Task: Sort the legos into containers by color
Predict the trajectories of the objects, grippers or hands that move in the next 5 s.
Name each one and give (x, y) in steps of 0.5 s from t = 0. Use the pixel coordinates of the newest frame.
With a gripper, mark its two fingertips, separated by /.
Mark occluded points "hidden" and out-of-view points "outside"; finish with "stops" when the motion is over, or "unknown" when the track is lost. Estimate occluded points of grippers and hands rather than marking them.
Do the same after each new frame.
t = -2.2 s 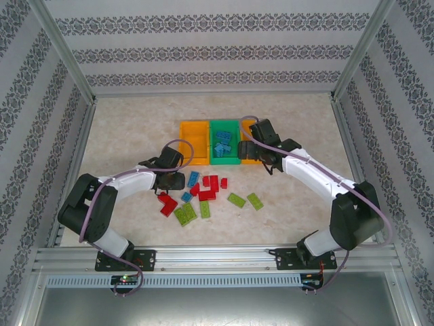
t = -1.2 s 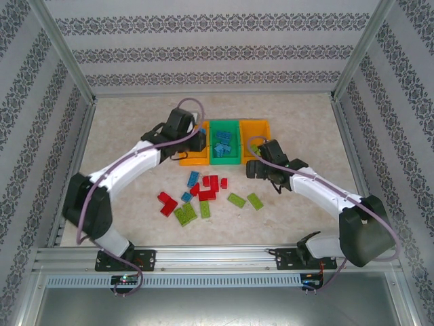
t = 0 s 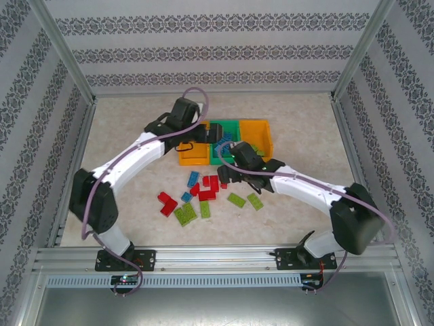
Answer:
small red lego brick: (224, 183) (224, 183) hidden hidden hidden hidden (189, 146) hidden (189, 145) stops
red lego brick: (164, 198) (164, 198) (164, 198) (164, 198) (164, 198) (164, 198) (164, 198) (164, 198) (164, 198) (164, 197) (170, 186)
robot's left gripper: (195, 132)/(218, 133) (165, 157)/(188, 156) (159, 163)/(182, 162) (157, 164)/(180, 164) (151, 166)/(175, 165) (149, 186)/(172, 182) (153, 199)/(175, 190) (154, 208)/(171, 194) (159, 201)/(172, 190) (161, 200)/(170, 194) (164, 175)/(170, 172)
robot's right gripper: (224, 172)/(245, 167) (218, 176)/(235, 172) (220, 182)/(233, 180) (224, 181)/(230, 180) (211, 162)/(217, 162) (195, 146)/(201, 146) (189, 140)/(200, 140) (186, 141)/(203, 140) (202, 151)/(220, 150) (223, 154)/(243, 154) (234, 165)/(254, 165)

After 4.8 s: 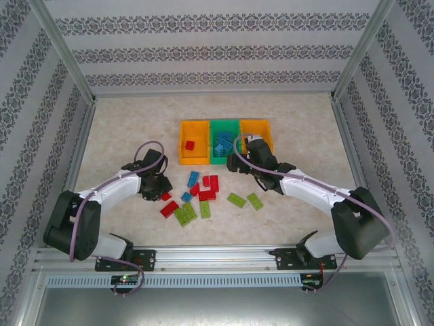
red lego brick: (165, 195) (179, 173) (193, 150) (198, 141) stops
green lego brick: (236, 200) (236, 200) (236, 200) (236, 200) (236, 200) (236, 200) hidden hidden hidden (258, 138) hidden
robot's left gripper: (161, 194)/(167, 190) (177, 136)/(183, 134) (188, 132)/(198, 130) (185, 139)/(203, 136) (176, 150)/(197, 146) (169, 157)/(190, 153) (165, 160)/(186, 155) (161, 163)/(181, 158) (157, 165)/(178, 160) (157, 168)/(178, 162) (158, 170)/(180, 165)
robot's right gripper: (231, 159)/(251, 159) (241, 176)/(261, 175) (235, 188)/(253, 187) (228, 192)/(246, 186) (226, 198)/(240, 189) (229, 203)/(241, 195) (229, 203)/(236, 198) (231, 188)/(238, 185) (252, 136)/(259, 136) (250, 131)/(266, 131) (243, 162)/(265, 158)

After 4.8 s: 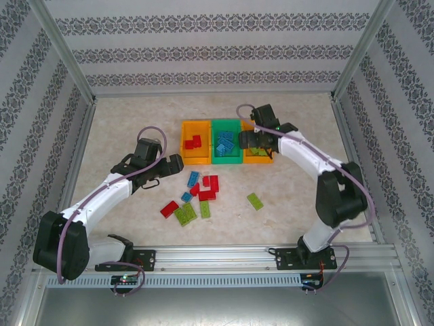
green lego brick: (255, 201) (255, 201) (255, 201) hidden hidden hidden hidden (252, 134) stops
robot's left gripper: (157, 169)/(179, 163) (158, 170)/(180, 166) (159, 171)/(181, 166) (159, 171)/(181, 167) (159, 171)/(181, 167) (161, 173)/(183, 170) (166, 175)/(188, 173) (180, 179)/(196, 181) (185, 186)/(198, 190) (189, 188)/(198, 192) (191, 188)/(199, 191)
robot's right gripper: (245, 141)/(266, 139) (245, 194)/(266, 190) (247, 203)/(262, 200) (250, 201)/(257, 200) (256, 155)/(263, 156) (250, 134)/(261, 135) (246, 135)/(265, 136) (249, 145)/(272, 145) stops

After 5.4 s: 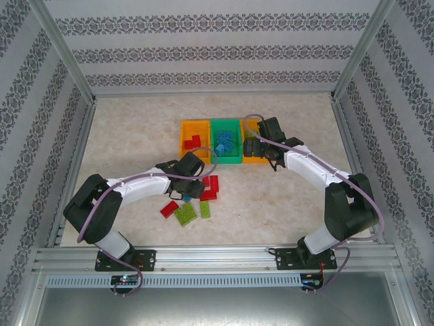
robot's left gripper: (191, 188)/(199, 191) (191, 189)/(198, 192) (193, 188)/(197, 190) (196, 169)/(201, 171) (191, 141)/(196, 141) (191, 140)/(204, 140) (178, 144)/(201, 144) (165, 152)/(188, 152) (159, 157)/(183, 157) (156, 158)/(180, 157) (150, 162)/(174, 160)
robot's right gripper: (249, 148)/(272, 148) (250, 149)/(273, 149) (251, 149)/(274, 150) (248, 153)/(271, 152) (238, 165)/(261, 162) (228, 176)/(251, 172) (204, 194)/(228, 192) (197, 198)/(219, 196) (197, 199)/(216, 197) (198, 197)/(214, 196) (197, 192)/(212, 190)

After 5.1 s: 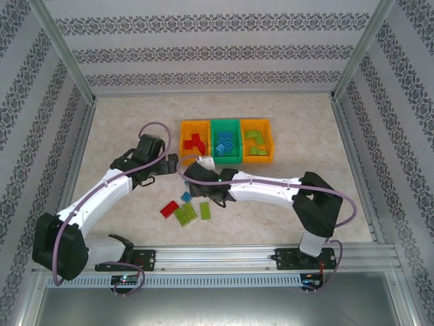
robot's left gripper: (148, 164)/(172, 162) (143, 186)/(167, 180) (146, 202)/(168, 193) (150, 211)/(169, 196) (157, 217)/(176, 202) (158, 218)/(177, 204) (159, 214)/(178, 201) (160, 215)/(178, 202) (161, 214)/(179, 203) (161, 213)/(179, 204) (163, 210)/(180, 202)
robot's right gripper: (197, 186)/(212, 183) (193, 145)/(208, 143) (190, 140)/(205, 136) (186, 142)/(204, 136) (194, 140)/(216, 134) (228, 140)/(252, 139) (237, 147)/(260, 147) (245, 148)/(268, 148) (250, 152)/(273, 153) (253, 152)/(277, 154) (255, 153)/(279, 155)

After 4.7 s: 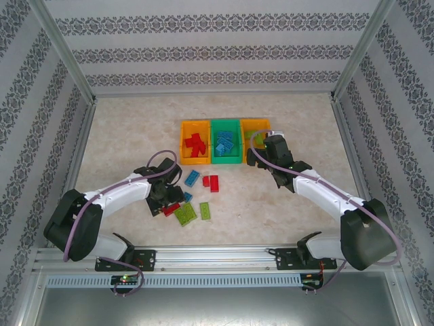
long red lego brick: (171, 209) (171, 209) (170, 209) (174, 183) (184, 160) (196, 139) (198, 135) stops
robot's left gripper: (162, 211)/(180, 202) (161, 211)/(180, 203) (163, 210)/(177, 204) (162, 193)/(176, 187) (181, 137)/(196, 134) (186, 133)/(205, 130) (183, 130)/(206, 125) (175, 130)/(199, 124) (163, 140)/(187, 134) (151, 159)/(175, 153) (147, 168)/(171, 162)
robot's right gripper: (253, 153)/(277, 154) (255, 153)/(279, 155) (256, 154)/(280, 156) (255, 158)/(278, 159) (231, 179)/(252, 176) (214, 188)/(233, 185) (205, 186)/(222, 183) (211, 188)/(220, 186) (217, 184)/(224, 182) (203, 155)/(209, 154) (189, 148)/(196, 147)

